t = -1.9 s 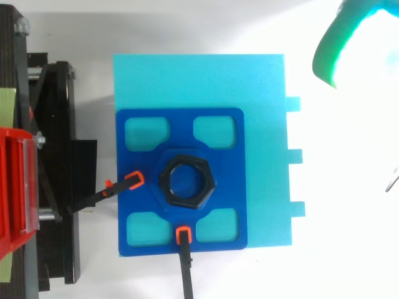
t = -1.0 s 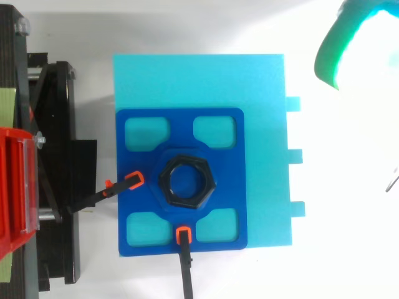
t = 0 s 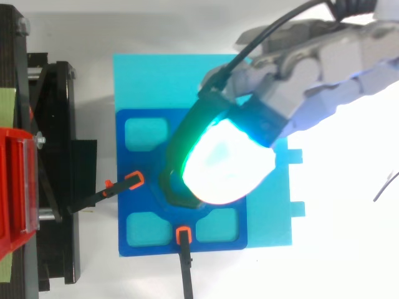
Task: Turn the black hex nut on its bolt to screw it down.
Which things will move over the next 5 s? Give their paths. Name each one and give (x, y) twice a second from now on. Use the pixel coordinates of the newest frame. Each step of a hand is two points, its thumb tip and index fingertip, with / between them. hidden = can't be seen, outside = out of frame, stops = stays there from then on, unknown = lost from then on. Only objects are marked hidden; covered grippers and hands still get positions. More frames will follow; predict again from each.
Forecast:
five-fingered robot hand: (346, 274)/(203, 189) (295, 277)/(156, 202) (247, 283)/(118, 221) (219, 293)/(112, 244) (222, 292)/(126, 249) (212, 278)/(118, 228) (203, 270)/(118, 221) (190, 282)/(110, 244) (184, 289)/(110, 259) (188, 288)/(124, 261) (192, 285)/(130, 257)

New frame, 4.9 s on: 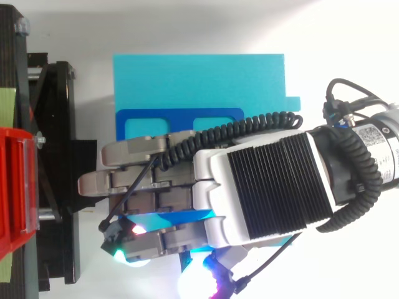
five-fingered robot hand: (193, 287)/(131, 259) (188, 279)/(127, 250) (189, 270)/(127, 242) (190, 258)/(129, 229) (202, 261)/(137, 215) (212, 244)/(146, 196) (224, 207)/(157, 162) (232, 187)/(165, 143) (218, 213)/(150, 170) (204, 239)/(135, 197) (191, 265)/(121, 224)

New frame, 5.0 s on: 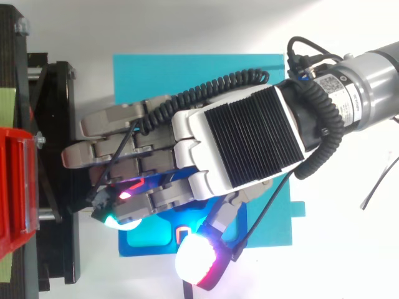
five-fingered robot hand: (191, 265)/(121, 224) (193, 270)/(124, 229) (196, 275)/(127, 236) (198, 275)/(128, 241) (200, 272)/(132, 240) (208, 261)/(140, 226) (212, 241)/(146, 207) (222, 216)/(153, 183) (230, 199)/(158, 170) (228, 229)/(145, 200) (214, 272)/(132, 240)

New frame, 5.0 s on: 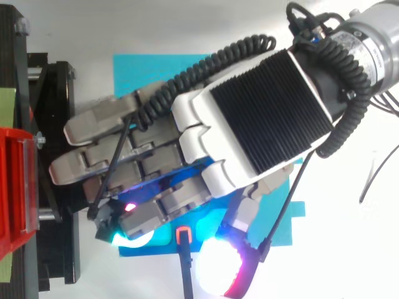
five-fingered robot hand: (214, 272)/(132, 240) (208, 279)/(133, 249) (208, 282)/(136, 252) (214, 270)/(143, 240) (220, 258)/(151, 228) (225, 240)/(154, 211) (235, 206)/(159, 183) (243, 201)/(163, 179) (233, 235)/(151, 211) (217, 282)/(135, 254) (216, 270)/(140, 242)

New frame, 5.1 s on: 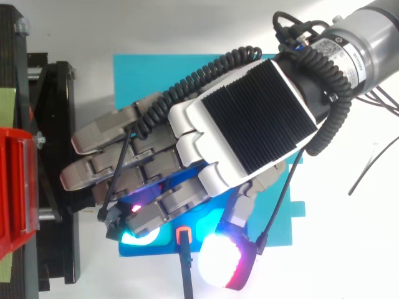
five-fingered robot hand: (216, 266)/(140, 239) (207, 270)/(135, 245) (210, 266)/(141, 239) (213, 261)/(144, 235) (217, 249)/(149, 223) (228, 223)/(156, 204) (244, 195)/(164, 182) (250, 205)/(164, 192) (235, 246)/(147, 227) (219, 282)/(137, 261) (222, 280)/(145, 260)

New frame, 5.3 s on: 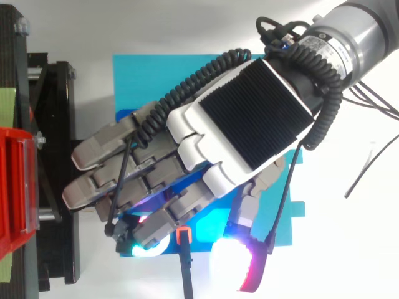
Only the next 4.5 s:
five-fingered robot hand: (228, 270)/(152, 250) (229, 262)/(154, 242) (232, 260)/(157, 241) (228, 271)/(151, 253) (212, 271)/(139, 255) (216, 264)/(143, 248) (219, 257)/(147, 242) (224, 242)/(152, 228) (227, 231)/(155, 218) (235, 214)/(158, 206)

